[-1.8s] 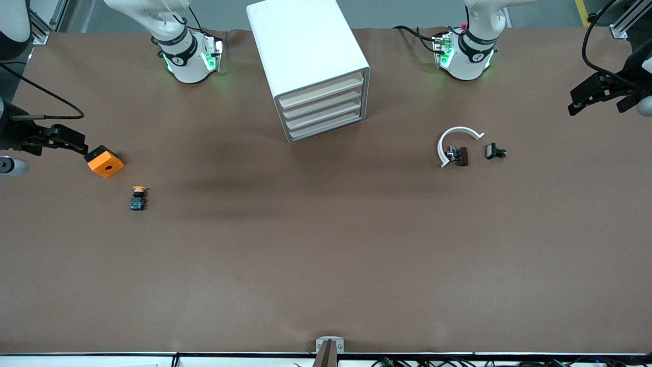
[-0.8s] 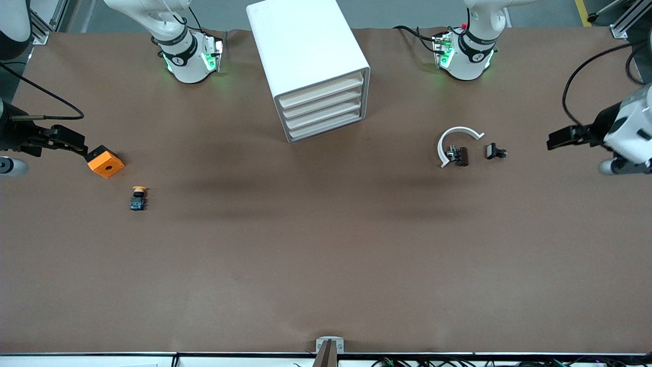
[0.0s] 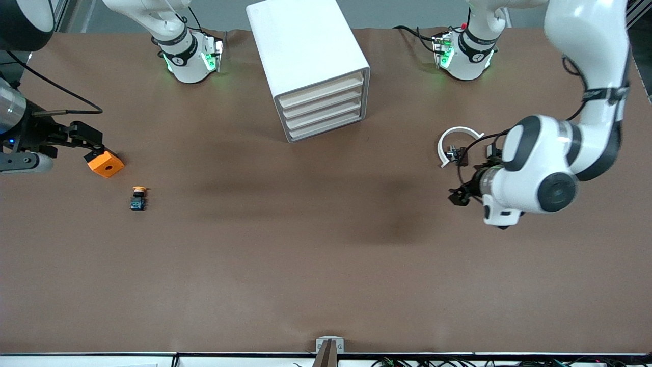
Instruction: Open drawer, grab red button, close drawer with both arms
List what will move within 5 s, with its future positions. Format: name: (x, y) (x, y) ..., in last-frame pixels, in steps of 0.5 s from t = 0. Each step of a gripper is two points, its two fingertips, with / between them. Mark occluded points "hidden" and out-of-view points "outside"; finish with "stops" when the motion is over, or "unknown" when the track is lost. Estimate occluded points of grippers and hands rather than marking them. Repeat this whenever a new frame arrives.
white drawer: (310, 63) (310, 63) (310, 63) (310, 63) (310, 63) (310, 63) (312, 69) (316, 78) (321, 89) (324, 96) (326, 100)
robot's left gripper: (452, 191)/(474, 169) (405, 181)/(414, 154) (371, 154)/(372, 127) (348, 132)/(346, 110) (338, 115)/(336, 100) (337, 109)/(335, 94) (334, 102)/(332, 91) (337, 101)/(336, 99) (344, 118)/(344, 116) (347, 125)/(346, 123) (348, 128)/(348, 126)
robot's right gripper: (59, 154)/(103, 151) (93, 148)/(135, 149) (149, 135)/(190, 140) (209, 118)/(246, 120) (236, 111)/(271, 117) (251, 106)/(286, 115) (267, 100)/(301, 112) (283, 96)/(314, 110) (296, 97)/(323, 115) (303, 99)/(328, 119) (303, 104)/(326, 125)

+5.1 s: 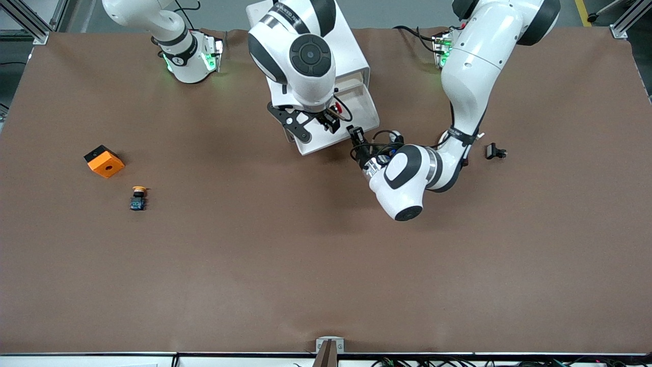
white drawer: (326, 101) (328, 106) (330, 111) stops
red push button: (336, 115) (338, 120) (340, 125) (341, 128) (341, 128) (341, 128) (341, 128) (341, 130) (335, 134) (306, 141) (253, 149)
robot's left gripper: (349, 129)/(348, 127) (355, 139)/(355, 137) (356, 153)/(351, 139) (372, 182)/(365, 159) (412, 217)/(407, 186) (431, 226)/(437, 194) (437, 231)/(451, 202) (443, 225)/(463, 198) (443, 212)/(466, 187) (427, 198)/(451, 175) (393, 196)/(419, 178)
robot's right gripper: (303, 105)/(326, 126) (303, 110)/(326, 130) (310, 117)/(332, 137) (312, 118)/(334, 138) (315, 117)/(337, 136) (316, 117)/(337, 136) (319, 123)/(334, 136) (322, 125)/(332, 134) (320, 131)/(330, 140) (294, 140)/(305, 148) (242, 155)/(257, 158)

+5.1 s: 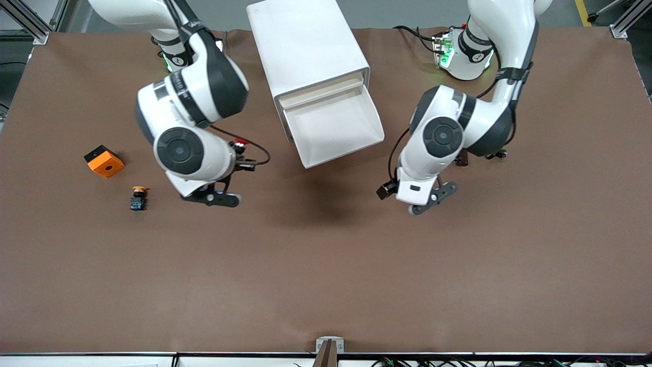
white drawer: (331, 114) (331, 114) (329, 108) (320, 88) (313, 71) (310, 64) stops
red push button: (239, 151) (184, 182) (165, 204) (155, 210) (154, 204) (161, 200) stops
robot's left gripper: (385, 194)/(410, 178) (353, 177)/(378, 168) (339, 155)/(365, 148) (330, 137)/(356, 131) (321, 123)/(347, 116) (318, 119)/(343, 110) (318, 118)/(343, 109) (367, 178)/(391, 162) (436, 215)/(459, 195) (485, 222)/(512, 201) (519, 212)/(549, 193)
robot's right gripper: (226, 163)/(241, 165) (178, 195)/(193, 193) (156, 218)/(170, 215) (146, 223)/(160, 221) (142, 214)/(155, 212) (152, 209)/(165, 208) (159, 207)/(171, 206) (156, 206)/(168, 205) (156, 208)/(168, 206) (146, 209)/(172, 206) (139, 203)/(168, 200)

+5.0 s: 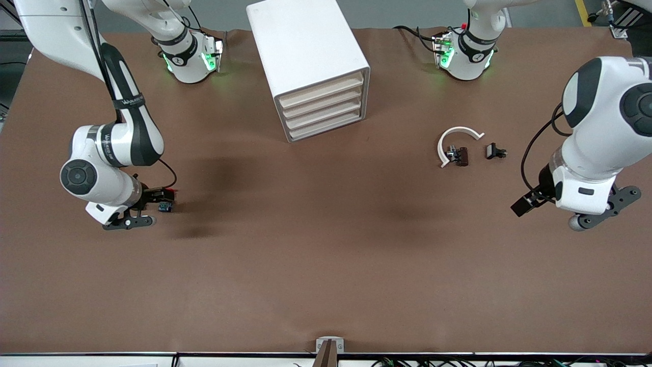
robot's left gripper: (518, 213)/(548, 193) (532, 195)/(565, 176) (545, 187)/(580, 170) (564, 173)/(601, 155) (572, 143)/(613, 130) (578, 114)/(621, 106) (552, 116)/(595, 112) stops
robot's right gripper: (139, 203)/(168, 200) (134, 195)/(165, 191) (130, 191)/(162, 188) (120, 194)/(153, 191) (97, 196)/(132, 195) (91, 199)/(126, 199) (76, 189)/(113, 189) (57, 161)/(98, 159) (55, 150)/(96, 148) (58, 132)/(100, 129) (59, 129)/(101, 127)

